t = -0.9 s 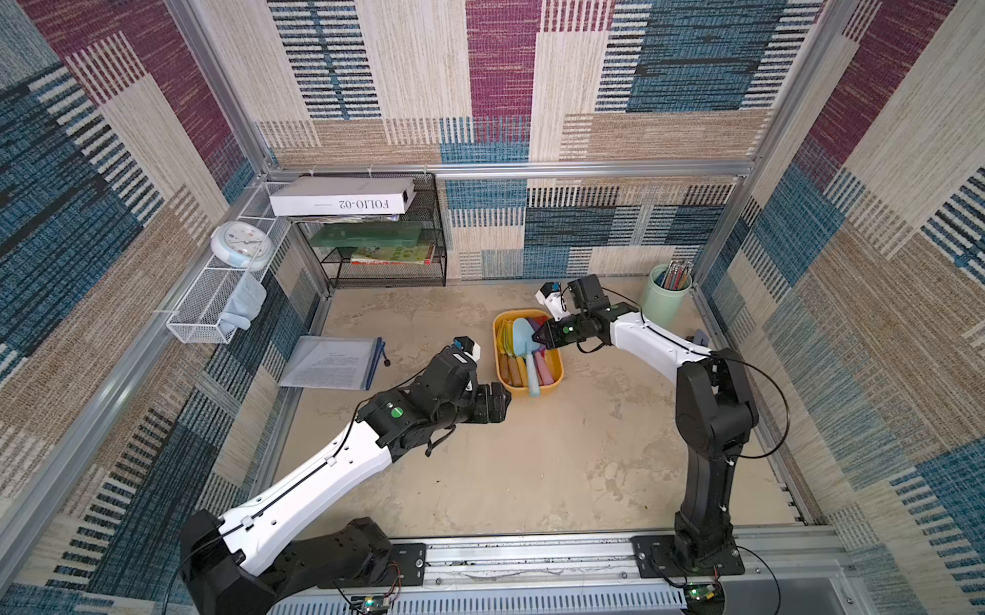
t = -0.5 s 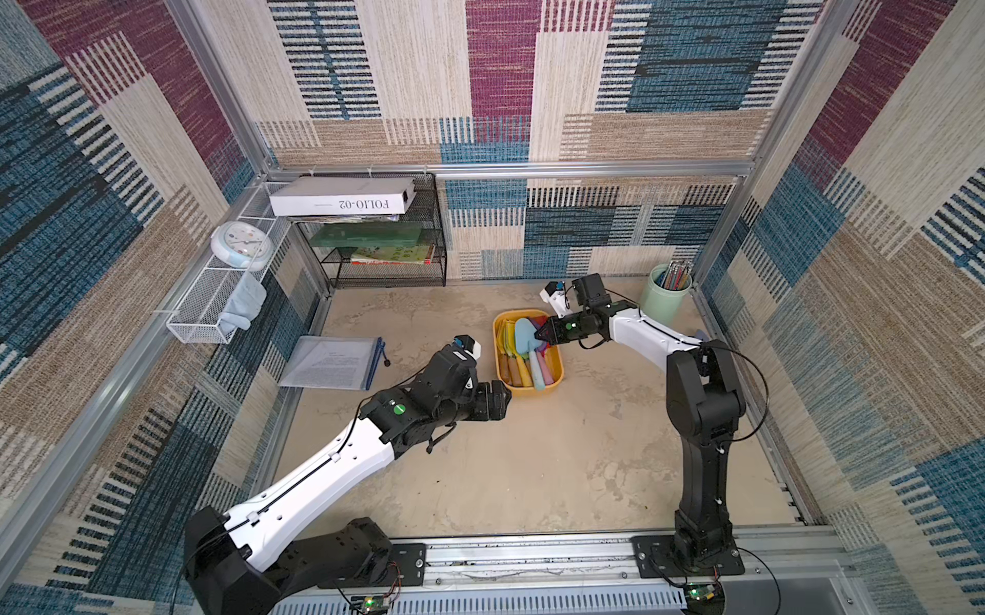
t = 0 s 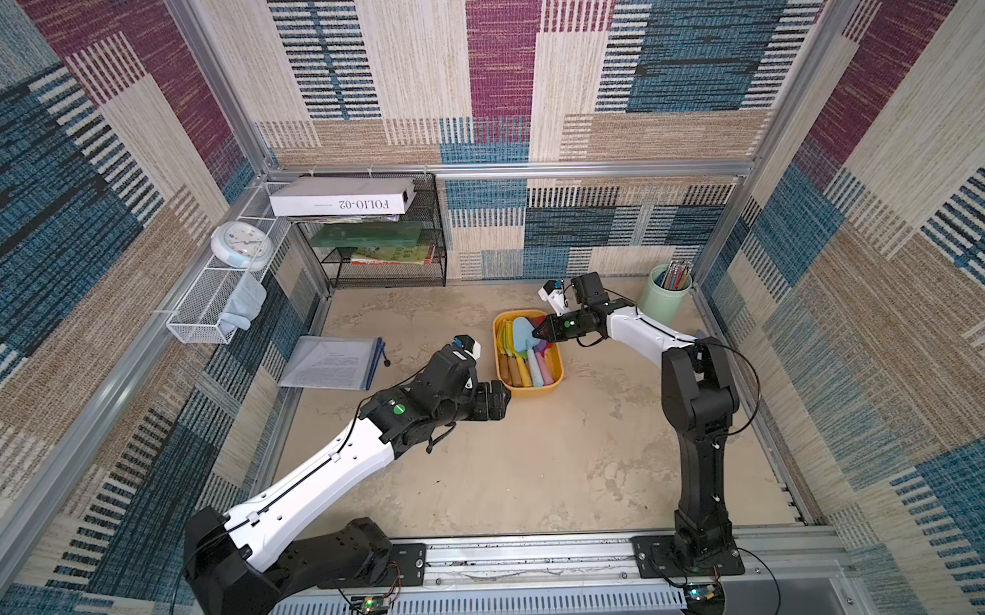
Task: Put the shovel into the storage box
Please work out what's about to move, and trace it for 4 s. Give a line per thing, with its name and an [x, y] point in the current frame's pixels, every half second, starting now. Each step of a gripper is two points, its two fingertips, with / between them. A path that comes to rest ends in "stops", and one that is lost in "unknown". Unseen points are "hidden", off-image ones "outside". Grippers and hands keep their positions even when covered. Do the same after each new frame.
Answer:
robot's left gripper: [474, 395]/[509, 394] [473, 394]/[509, 394] [473, 396]/[509, 396] [452, 374]/[490, 374] [363, 353]/[409, 343] [346, 396]/[387, 386] [367, 373]/[406, 369] [376, 370]/[413, 369] [376, 370]/[413, 369]
robot's right gripper: [534, 334]/[534, 334] [537, 332]/[537, 332] [534, 334]/[542, 334] [545, 325]/[557, 323] [612, 362]/[630, 361] [646, 371]/[667, 371] [657, 377]/[678, 378] [647, 358]/[676, 358] [638, 360]/[675, 359]

